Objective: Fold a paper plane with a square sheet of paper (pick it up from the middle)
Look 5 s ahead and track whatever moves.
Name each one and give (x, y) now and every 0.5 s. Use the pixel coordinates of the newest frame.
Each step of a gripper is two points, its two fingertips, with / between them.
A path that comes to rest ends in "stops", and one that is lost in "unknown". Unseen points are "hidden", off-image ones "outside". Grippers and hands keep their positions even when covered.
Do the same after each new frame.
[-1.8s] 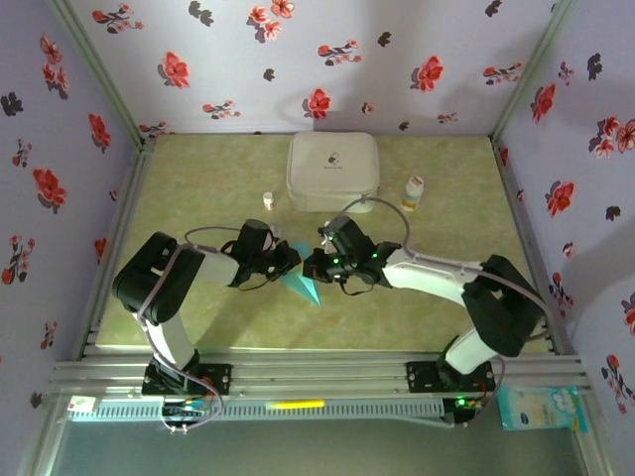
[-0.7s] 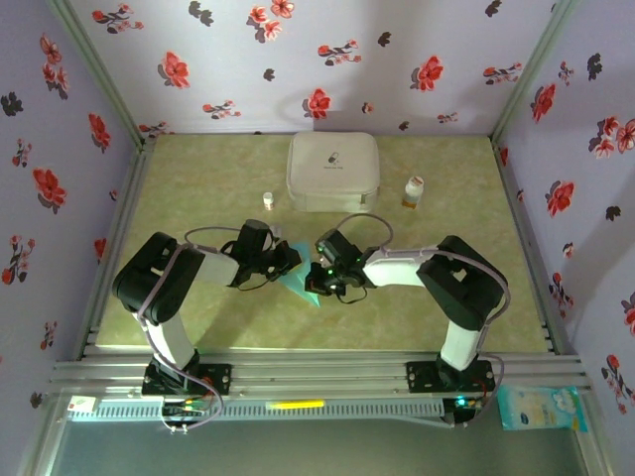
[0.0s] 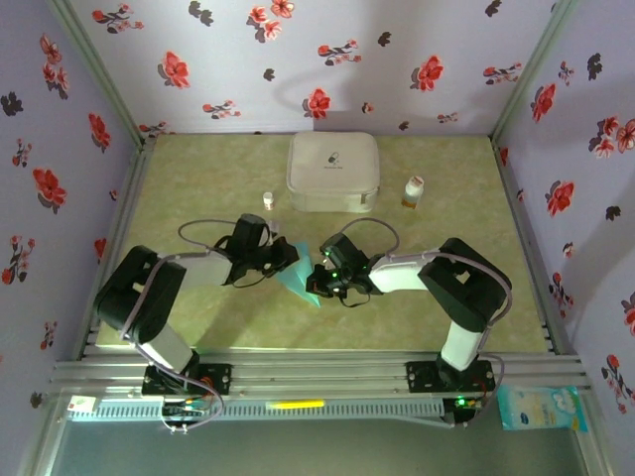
robot's left gripper: (300, 257)/(300, 257) (307, 268)/(307, 268) (307, 277)/(307, 277) (302, 270)/(302, 270) (292, 256)/(292, 256) (285, 250)/(285, 250) (279, 244)/(279, 244) (273, 236)/(273, 236) (304, 261)/(304, 261) (303, 268)/(303, 268) (303, 268)/(303, 268)

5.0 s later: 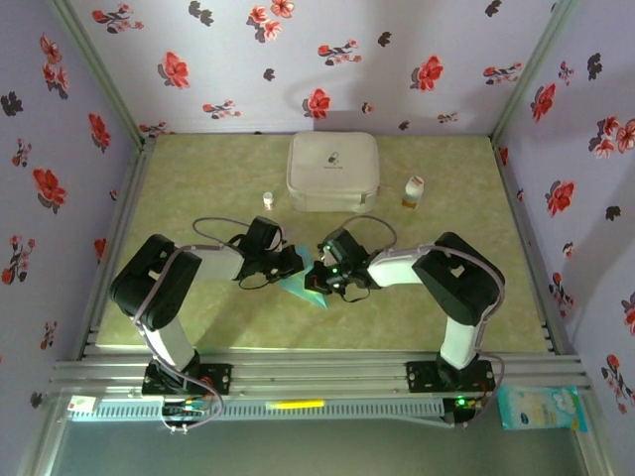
robot's left gripper: (303, 268)/(303, 268) (303, 268)/(303, 268) (302, 268)/(302, 268) (302, 267)/(302, 267) (302, 267)/(302, 267) (303, 263)/(304, 263) (315, 275)/(315, 275) (312, 280)/(312, 280) (296, 264)/(296, 264) (277, 250)/(277, 250) (275, 242)/(278, 240)
robot's right gripper: (306, 288)/(306, 288) (319, 302)/(319, 302) (332, 314)/(332, 314) (316, 289)/(317, 289) stops

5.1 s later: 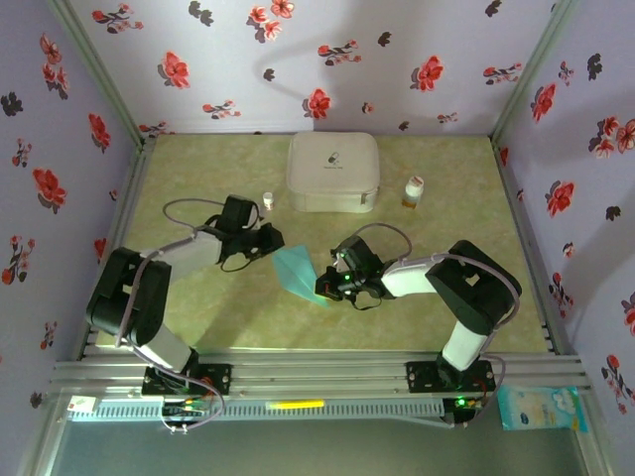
robot's left gripper: (281, 244)/(283, 243) (294, 263)/(295, 262) stops
robot's right gripper: (316, 292)/(316, 293) (316, 292)/(316, 292) (300, 273)/(301, 273) (317, 294)/(318, 295) (339, 298)/(344, 301) (330, 302)/(338, 307) (326, 303)/(333, 307) (325, 304)/(331, 308) (322, 299)/(329, 303) stops

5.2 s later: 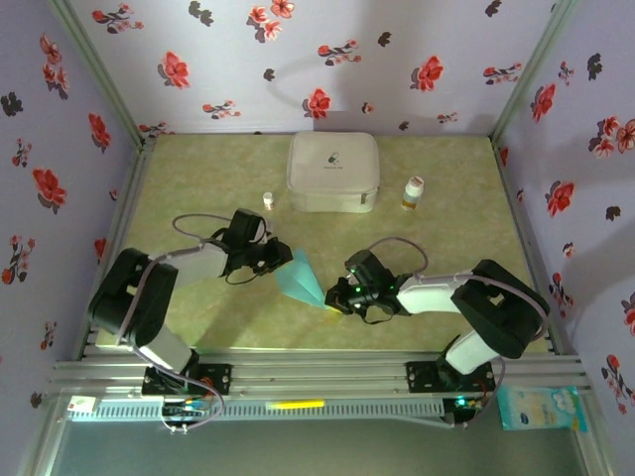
turquoise folded paper: (300, 277) (309, 271) (329, 258) (347, 246) (352, 249) (343, 262) (336, 265) (329, 269) (329, 269) (326, 270) (323, 271)
robot's left gripper: (289, 260)/(292, 258) (277, 243)/(282, 241) (267, 247)/(273, 245) (258, 247)/(271, 242) (247, 246)/(263, 238) (244, 249)/(260, 240) (242, 251)/(259, 242) (246, 255)/(262, 247) (258, 257)/(275, 248) (237, 252)/(265, 242) (226, 248)/(255, 239)
robot's right gripper: (326, 303)/(327, 303) (333, 291)/(333, 291) (347, 280)/(347, 280) (363, 271)/(363, 271) (369, 266)/(369, 266) (348, 290)/(349, 290) (322, 302)/(331, 294) (341, 275)/(345, 276) (329, 284)/(332, 285) (327, 285)/(330, 286) (321, 283)/(324, 285)

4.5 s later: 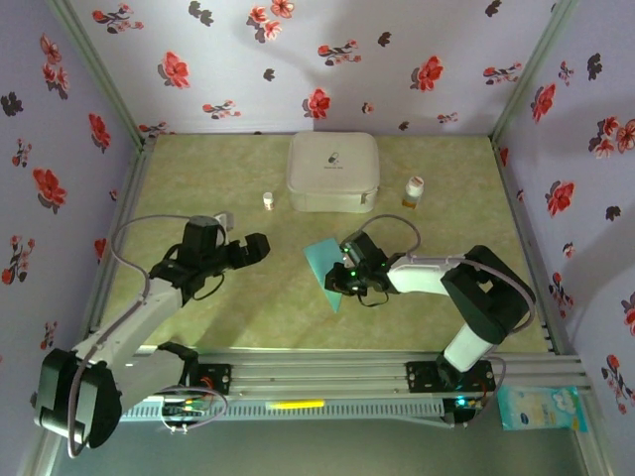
robot's left gripper: (237, 252)/(265, 243) (226, 248)/(254, 238) (262, 250)/(277, 242) (299, 257)/(305, 253) (314, 256)/(316, 255) (313, 264)/(313, 264) (313, 268)/(313, 268) stops
robot's right gripper: (327, 285)/(330, 286) (321, 283)/(324, 285) (315, 286)/(317, 287) (312, 287)/(314, 288) (312, 286)/(314, 288) (321, 282)/(327, 286) (363, 268)/(372, 274) (362, 267)/(371, 274) (386, 260)/(396, 271) (366, 270)/(375, 279) (342, 265)/(349, 271)

